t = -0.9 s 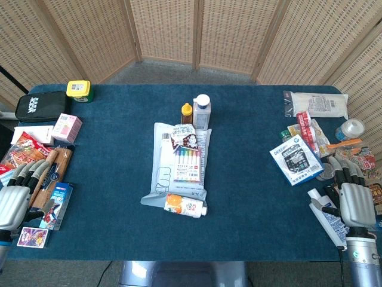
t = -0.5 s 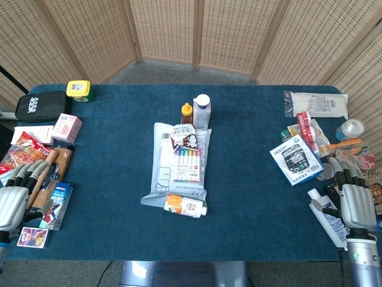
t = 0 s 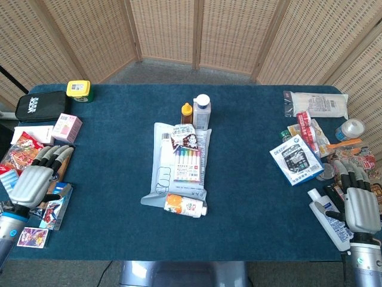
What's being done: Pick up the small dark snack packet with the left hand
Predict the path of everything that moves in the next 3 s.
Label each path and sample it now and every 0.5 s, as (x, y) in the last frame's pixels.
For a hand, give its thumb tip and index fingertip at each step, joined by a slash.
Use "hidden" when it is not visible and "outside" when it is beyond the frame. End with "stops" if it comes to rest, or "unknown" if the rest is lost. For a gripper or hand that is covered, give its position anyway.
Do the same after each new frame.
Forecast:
small dark brown and white snack packet: (184, 138) (184, 138) (184, 138) (184, 138) (180, 138) (174, 134) (155, 117)
left robot hand: (70, 185)/(73, 149) (124, 164)/(135, 131) (157, 154)/(172, 125) (175, 147)/(189, 126) (180, 141)/(183, 132) (174, 141)/(177, 126) (153, 130)/(155, 112)
right robot hand: (315, 203)/(336, 161) (328, 211)/(351, 168) (339, 216)/(368, 175) (350, 222)/(380, 183) (354, 225)/(381, 187) (344, 222)/(377, 183) (334, 220)/(365, 181)

